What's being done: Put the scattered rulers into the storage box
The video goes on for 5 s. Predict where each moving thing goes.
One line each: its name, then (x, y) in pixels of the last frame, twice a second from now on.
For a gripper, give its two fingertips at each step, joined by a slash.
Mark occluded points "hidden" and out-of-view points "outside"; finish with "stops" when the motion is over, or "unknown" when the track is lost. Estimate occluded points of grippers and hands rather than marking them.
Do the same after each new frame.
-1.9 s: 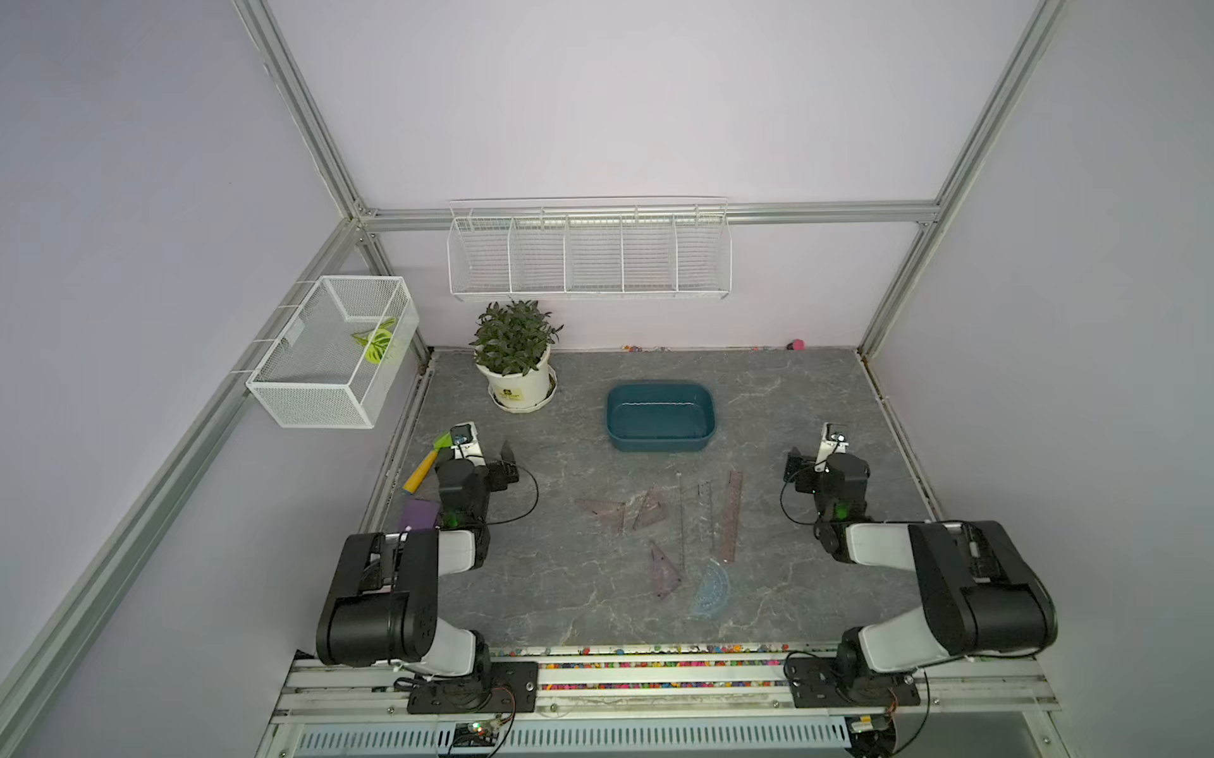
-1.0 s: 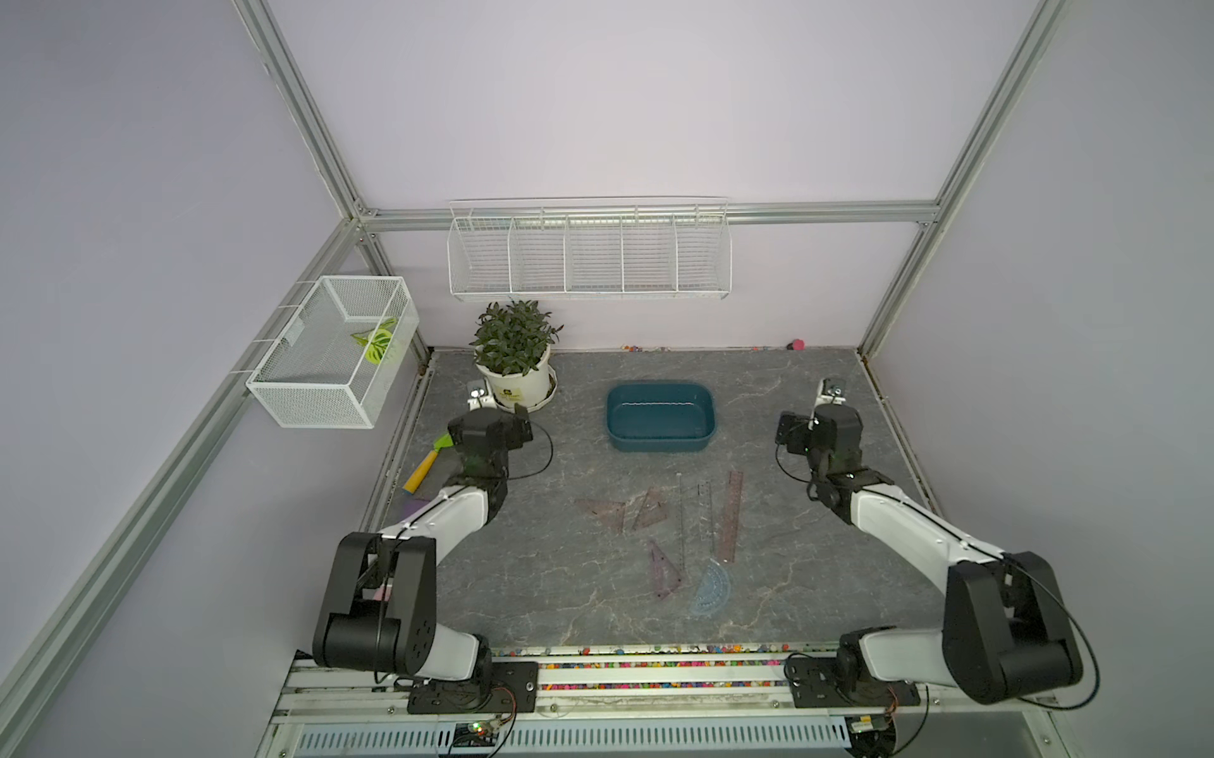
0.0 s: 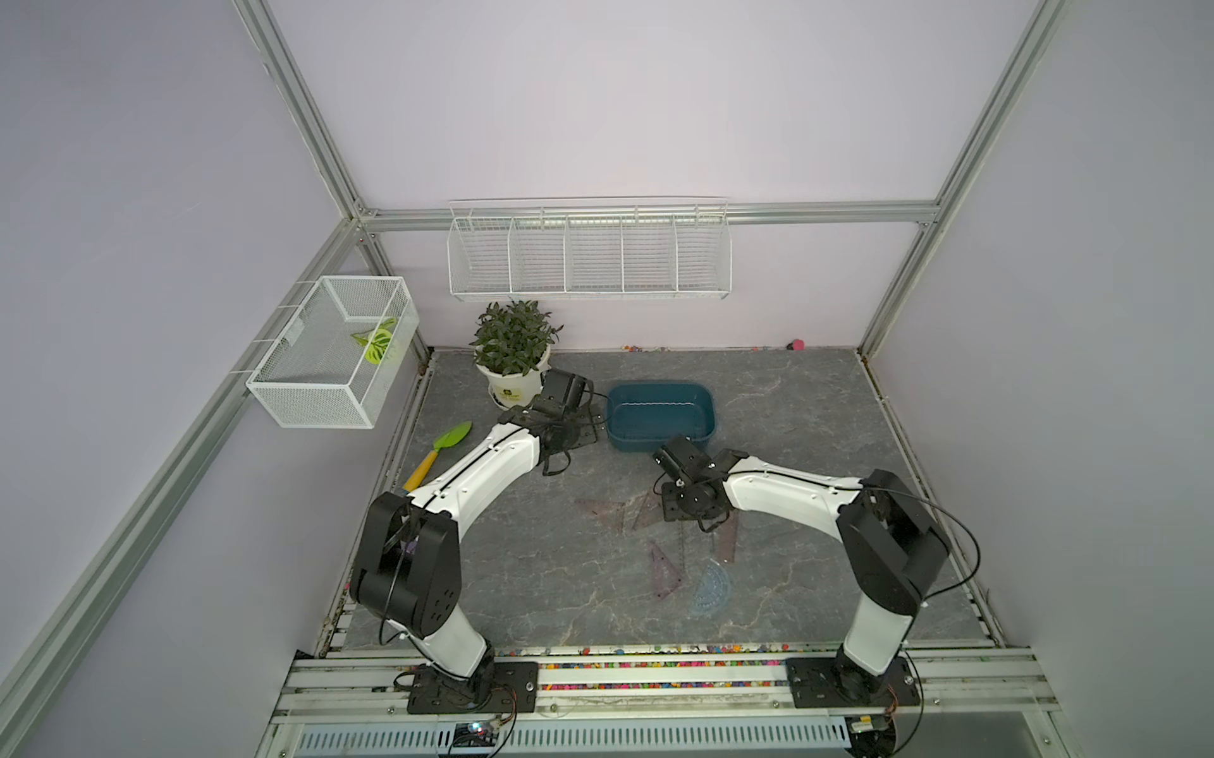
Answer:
long clear ruler: (681, 527) (681, 527) (680, 513) (677, 446) (667, 413) stops
robot's left gripper: (555, 438)/(599, 425) (555, 439)/(599, 425) (555, 440)/(599, 425) (548, 437)/(593, 421) (548, 430)/(592, 413) (544, 429)/(588, 412) (545, 428)/(588, 411) (578, 433)/(611, 422) (663, 485)/(689, 480) (685, 502)/(702, 498) (686, 504)/(704, 499)
robot's right gripper: (668, 508)/(691, 507) (676, 516)/(685, 516) (677, 516)/(682, 516) (674, 452)/(679, 451) (660, 395)/(664, 392) (653, 412)/(655, 408) (650, 417)/(655, 404) (661, 391)/(672, 380) (720, 507)/(729, 506) (714, 512)/(714, 512) (712, 515)/(713, 515)

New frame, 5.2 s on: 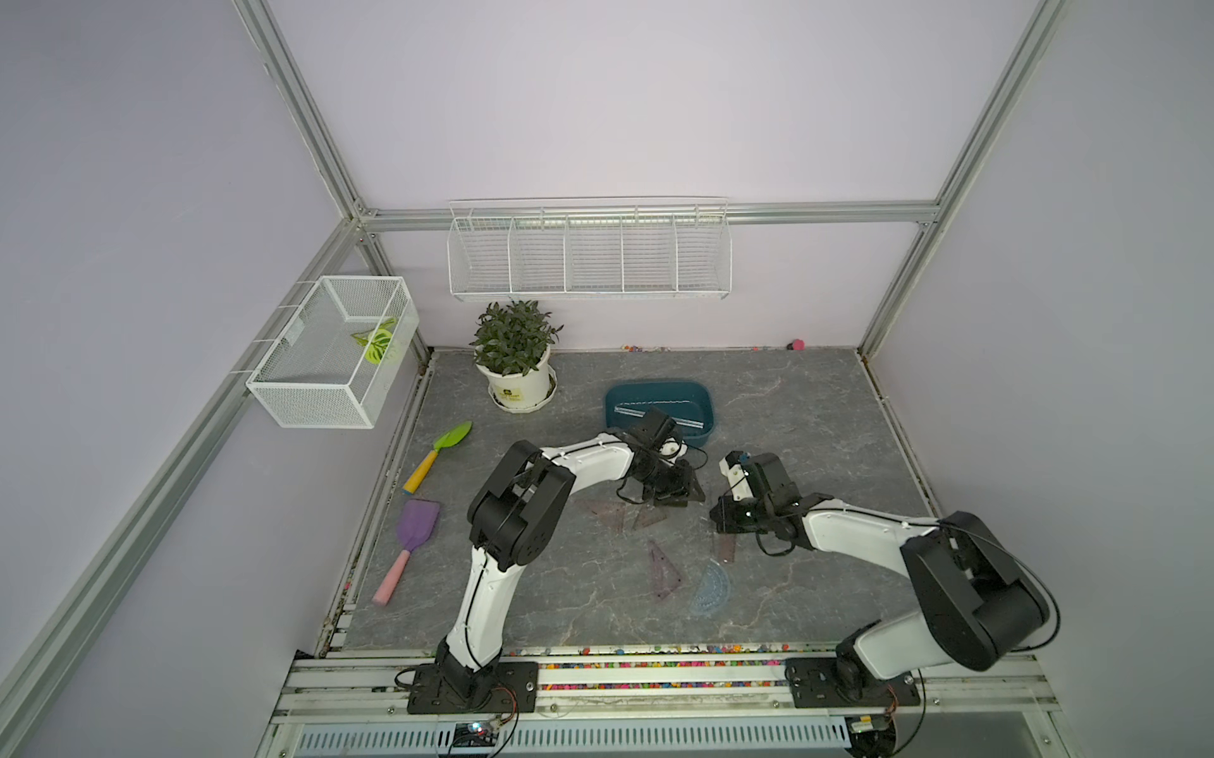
short clear ruler: (702, 514) (700, 512) (699, 512) (691, 462) (672, 416) (659, 404) (656, 399) (656, 398) hidden (656, 398) (656, 398)
robot's left gripper: (687, 504)/(705, 500) (694, 506)/(711, 500) (703, 505)/(705, 505) (695, 458)/(696, 457) (672, 401)/(673, 400) (664, 399)/(664, 398) (664, 405)/(668, 395) (658, 406)/(672, 382) (688, 430)/(710, 424) (699, 480)/(720, 476) (684, 497)/(702, 491)
robot's right gripper: (712, 514)/(712, 514) (709, 515)/(710, 515) (707, 512)/(707, 512) (739, 491)/(740, 491) (735, 498)/(736, 498) (736, 508)/(737, 508) (737, 509)/(737, 509) (739, 509)/(742, 510) (741, 519)/(752, 522) (732, 522)/(745, 524) (721, 504)/(732, 506)

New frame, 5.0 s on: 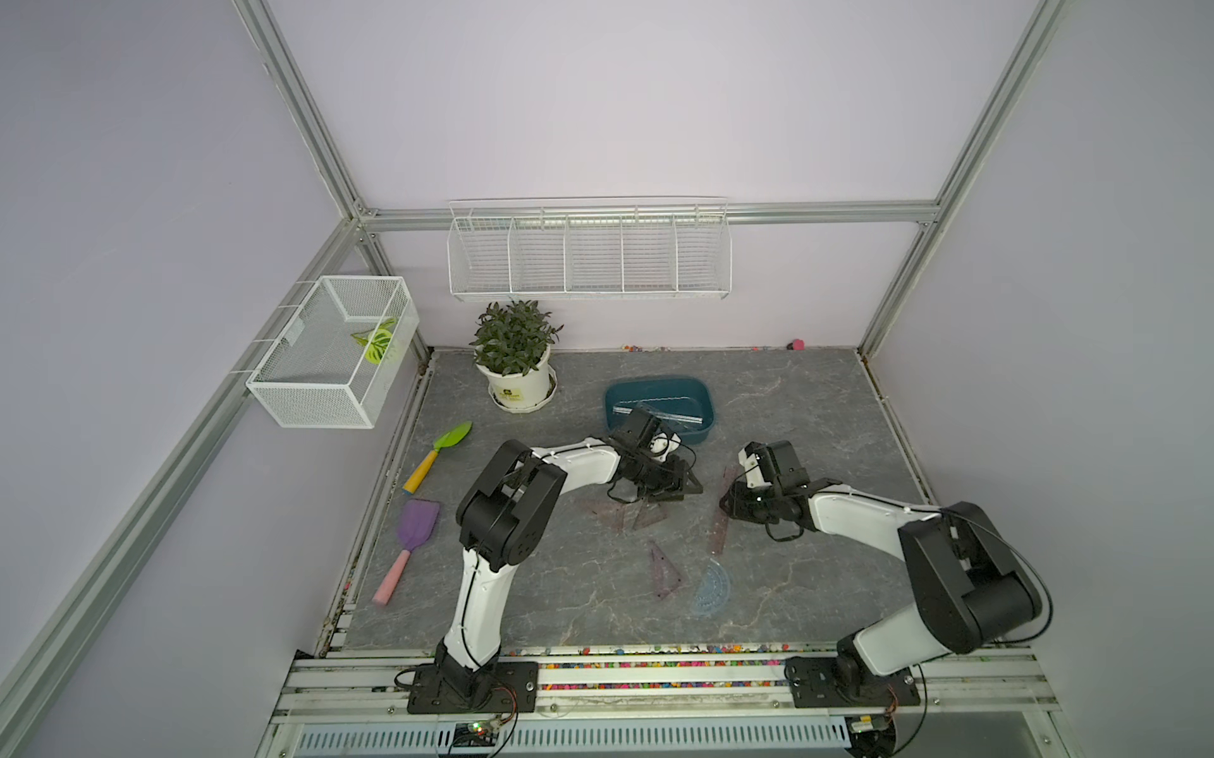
pink straight ruler: (723, 510) (715, 506) (709, 502) (709, 502) (709, 502) (708, 502) (706, 501) (703, 498) (702, 496) (679, 413) (666, 409)
robot's left gripper: (684, 497)/(702, 491) (686, 496)/(704, 489) (686, 493)/(702, 487) (687, 494)/(701, 487) (688, 495)/(703, 489) (692, 496)/(707, 490) (693, 496)/(709, 490) (704, 497)/(710, 494) (703, 492)/(704, 491) (684, 408)/(685, 408) (664, 401)/(664, 400)
robot's right gripper: (721, 504)/(732, 506) (712, 487)/(725, 489) (706, 482)/(715, 484) (712, 484)/(713, 484) (707, 496)/(707, 496) (710, 495)/(711, 495) (712, 501)/(713, 501) (711, 500)/(712, 500) (742, 486)/(743, 486) (754, 488)/(755, 488) (747, 501)/(748, 501)

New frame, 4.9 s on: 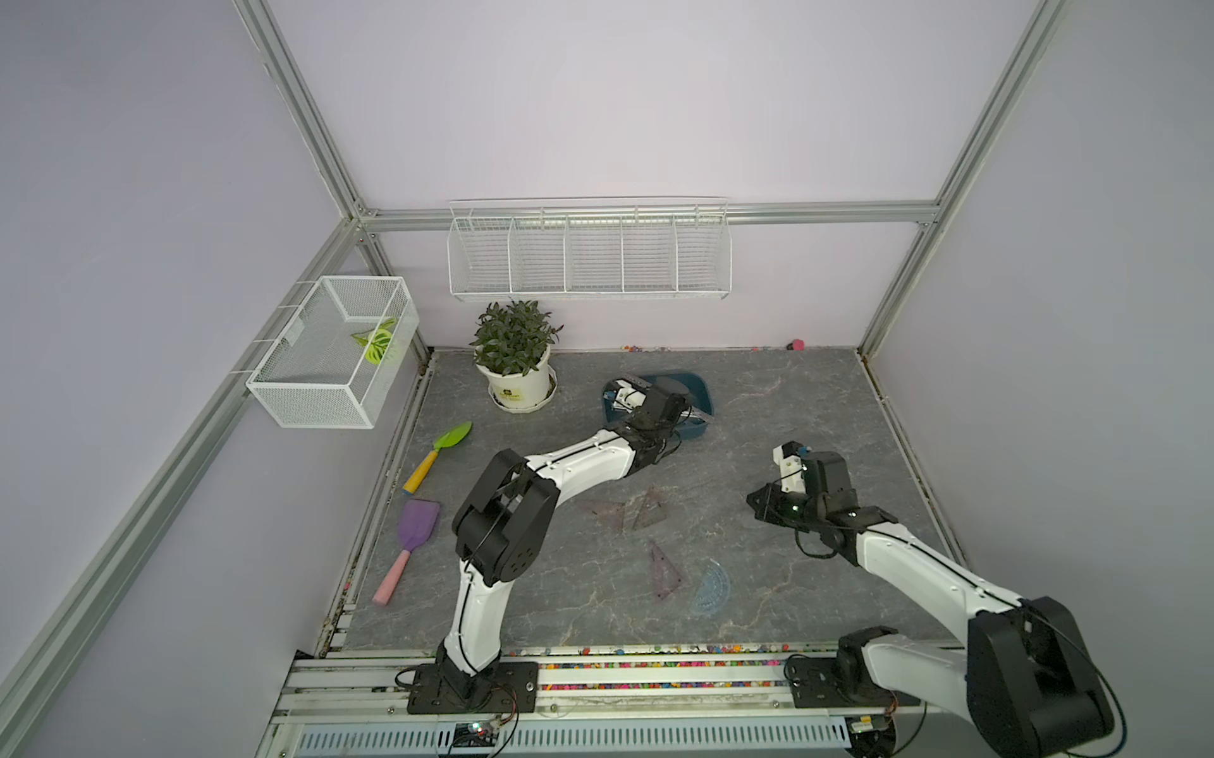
blue protractor: (711, 587) (711, 587) (711, 587) (711, 587) (711, 587) (711, 587) hidden hidden hidden (717, 546) (716, 544)
robot's left gripper: (668, 398)/(669, 397) (652, 389)/(652, 388) (655, 395)/(655, 392) (657, 404)/(660, 390) (658, 406)/(670, 393) (607, 435)/(644, 422) (602, 438)/(644, 427) (607, 440)/(650, 431) (608, 439)/(650, 430) (618, 449)/(659, 444) (628, 461)/(663, 456)
robot's right gripper: (748, 499)/(749, 499) (743, 499)/(743, 500) (741, 501)/(742, 501) (741, 500)/(741, 500) (730, 513)/(733, 513) (714, 586)/(738, 577) (706, 609)/(739, 592) (706, 609)/(738, 593) (722, 580)/(747, 573) (715, 555)/(738, 551) (713, 549)/(732, 546)

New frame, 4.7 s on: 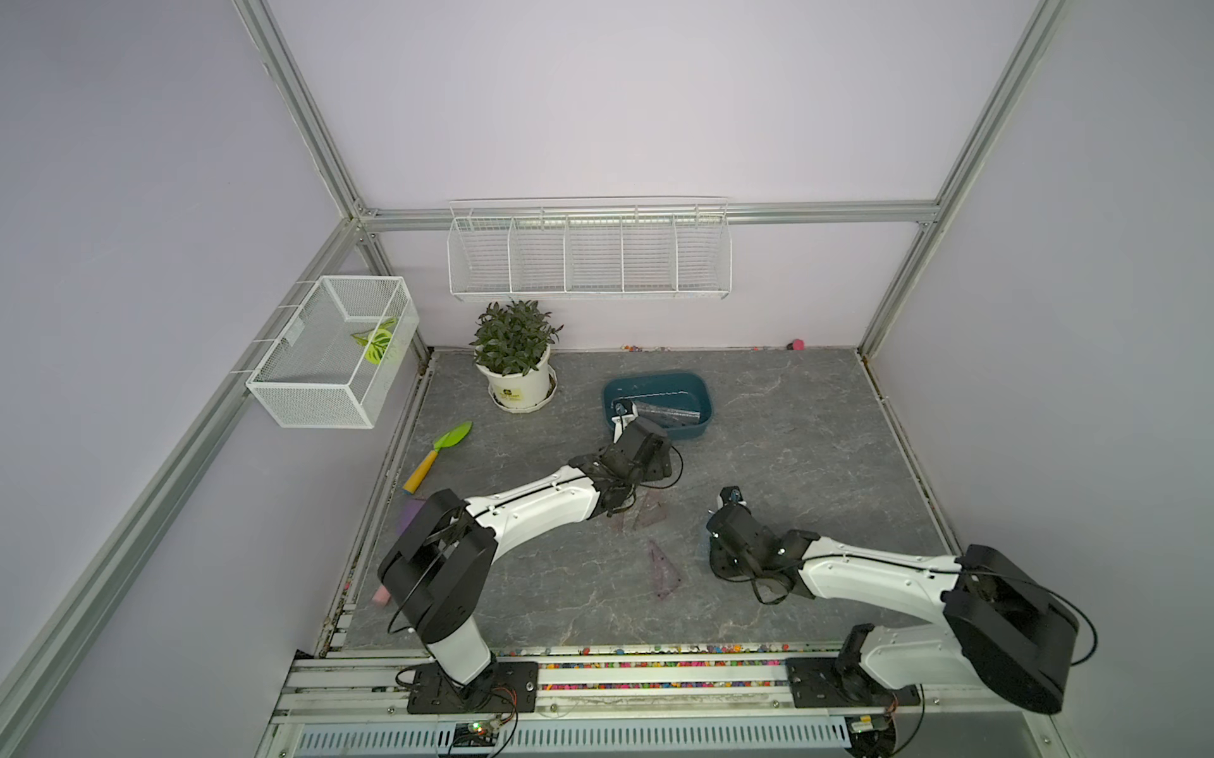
blue protractor: (717, 546) (716, 543) (714, 538) (711, 532) (708, 526) (706, 520) stops
robot's left gripper: (624, 454)/(663, 449) (633, 464)/(667, 460) (642, 462)/(676, 458) (644, 463)/(677, 460) (647, 469)/(678, 466) (665, 476)/(693, 472) (675, 502)/(700, 497) (682, 510)/(703, 505) stops
robot's right gripper: (713, 549)/(734, 546) (715, 553)/(733, 549) (717, 564)/(733, 559) (719, 547)/(733, 544) (719, 535)/(734, 533) (719, 520)/(734, 519) (709, 515)/(716, 516) (710, 516)/(715, 517) stops

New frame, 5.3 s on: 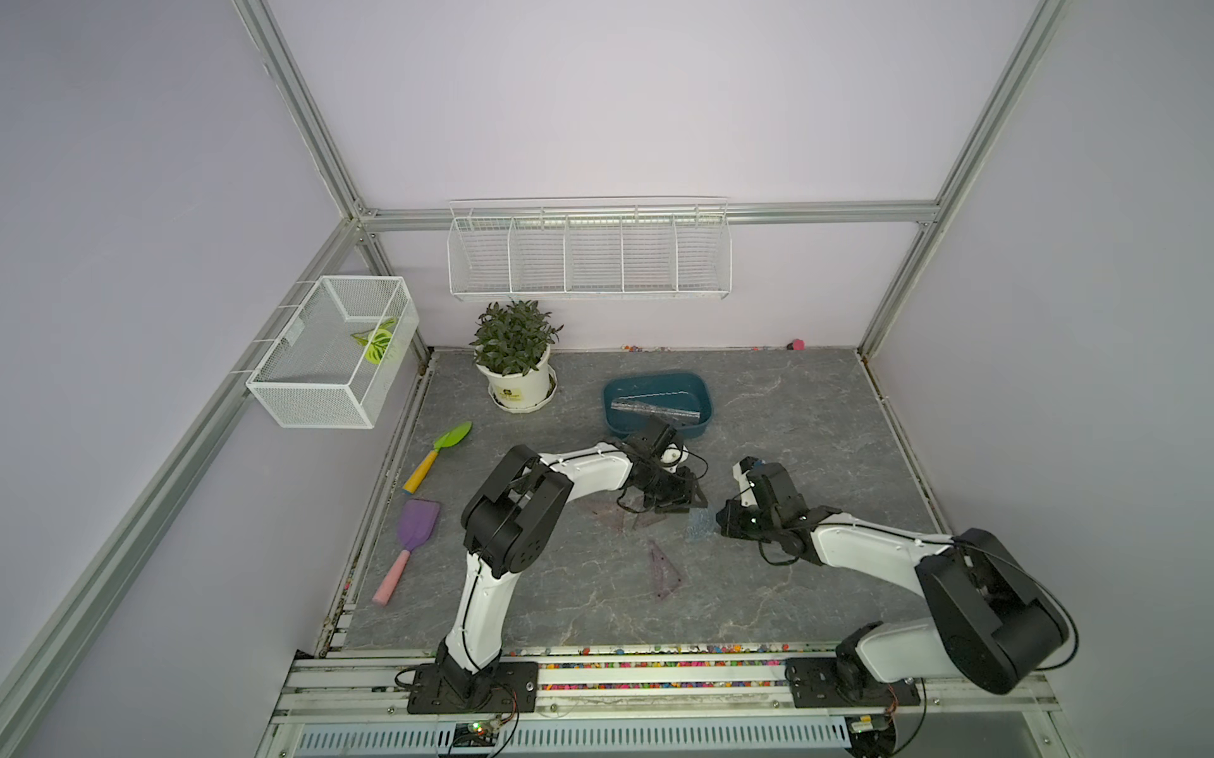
blue protractor: (704, 517) (700, 515) (698, 514) (698, 514) (698, 514) (700, 500) (689, 364) (684, 387) (682, 400) stops
robot's left gripper: (688, 510)/(706, 505) (688, 510)/(706, 505) (678, 503)/(698, 497) (682, 504)/(702, 498) (694, 507)/(702, 505) (703, 486)/(704, 485) (691, 353)/(692, 352) (685, 386)/(686, 385) (684, 400)/(686, 399) (684, 406)/(692, 403) (673, 404)/(690, 399)

